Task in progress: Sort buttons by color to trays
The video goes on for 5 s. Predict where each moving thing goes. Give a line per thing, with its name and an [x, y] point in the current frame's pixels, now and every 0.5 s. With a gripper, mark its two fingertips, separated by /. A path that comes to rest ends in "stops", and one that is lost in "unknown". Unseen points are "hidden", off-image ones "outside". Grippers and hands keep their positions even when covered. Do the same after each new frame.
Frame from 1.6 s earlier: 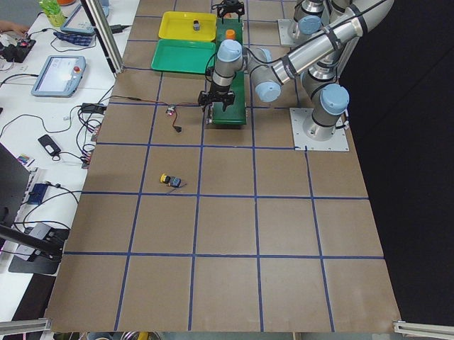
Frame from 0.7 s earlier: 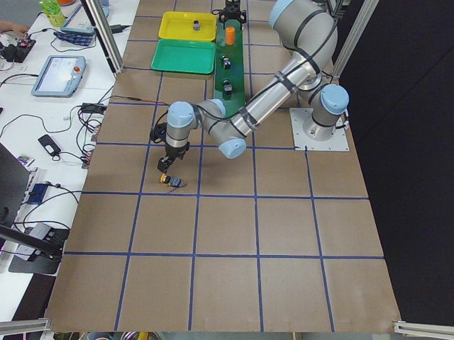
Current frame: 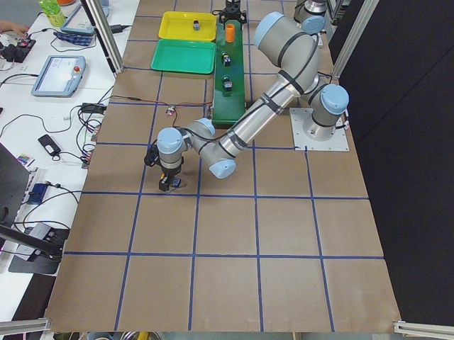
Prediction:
yellow push button: [170, 181] [170, 176] [169, 172] [186, 148] [210, 116] [222, 95] [224, 94] [226, 92] [227, 89] [227, 85] [228, 82]
green push button: [226, 59] [226, 57] [226, 55] [226, 53] [226, 50] hidden hidden hidden hidden hidden [227, 40]
green push button: [227, 83] [227, 81] [227, 79] hidden hidden hidden hidden hidden hidden hidden [228, 61]
robot's left gripper: [168, 188]/[178, 172] [173, 189]/[181, 175] [172, 182]/[177, 174] [188, 154]/[195, 149] [206, 121]/[214, 119] [219, 98]/[227, 99] [224, 90]/[232, 92] [217, 88]/[235, 91] [201, 85]/[220, 82] [201, 69]/[214, 56] [226, 53]/[228, 39]

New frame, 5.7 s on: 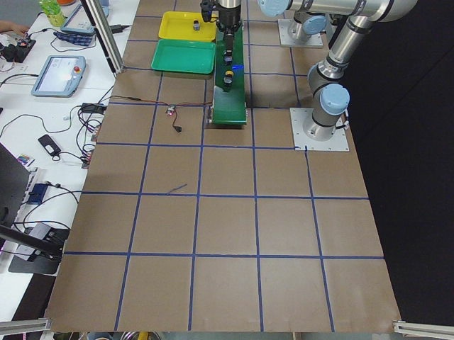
yellow push button: [228, 78] [228, 76] [228, 73] [228, 71] [228, 69] [228, 67] [228, 65] [228, 63] [228, 60] [228, 58] [228, 56]
green push button: [228, 58] [228, 56] [228, 55] [228, 53] [228, 51] [228, 49] [228, 46] [228, 44] [228, 42] [228, 39] [228, 37]
robot's left gripper: [229, 56]/[229, 41] [218, 52]/[219, 37] [225, 53]/[224, 38] [227, 51]/[227, 37] [223, 53]/[223, 38] [221, 53]/[221, 38] stops
robot's right gripper: [231, 39]/[224, 39] [219, 38]/[214, 38] [201, 46]/[196, 45] [204, 47]/[192, 46] [217, 37]/[202, 37] [233, 29]/[218, 28] [234, 32]/[219, 30] [234, 32]/[220, 31] stops

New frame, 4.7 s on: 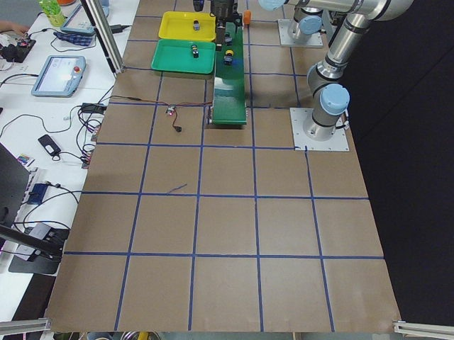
yellow push button: [228, 57] [228, 55] [228, 52] [228, 50] [228, 48] [228, 46] [228, 44] [228, 42] [228, 39] stops
green push button: [228, 38] [228, 36] [228, 34] [227, 33] [218, 36] [202, 42] [204, 47] [209, 52] stops
robot's left gripper: [218, 51]/[218, 36] [218, 58]/[218, 43] [214, 60]/[215, 45] [216, 61]/[216, 47] [213, 60]/[214, 45] [217, 53]/[216, 38] stops
robot's right gripper: [235, 34]/[221, 33] [235, 36]/[221, 36] [235, 37]/[220, 36] [229, 38]/[222, 37] [220, 36]/[214, 35] [203, 45]/[197, 45] [205, 46]/[195, 46] [212, 36]/[197, 35] [231, 30]/[216, 29] [236, 33]/[221, 32] [237, 35]/[222, 34]

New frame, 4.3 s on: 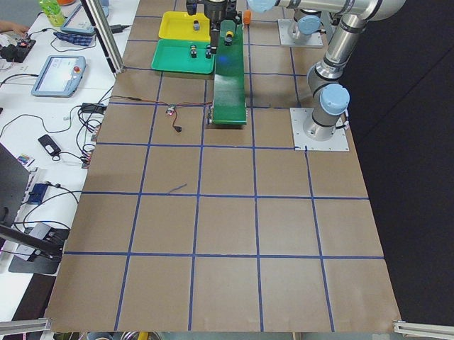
yellow push button: [228, 38] [228, 37] [228, 35] [227, 34] [215, 30] [203, 27] [194, 25] [195, 27] stops
robot's right gripper: [235, 32]/[220, 31] [236, 33]/[222, 32] [238, 38]/[223, 37] [233, 38]/[221, 37] [218, 32]/[211, 31] [198, 29]/[191, 28] [199, 28]/[189, 26] [205, 17]/[190, 15] outside outside outside

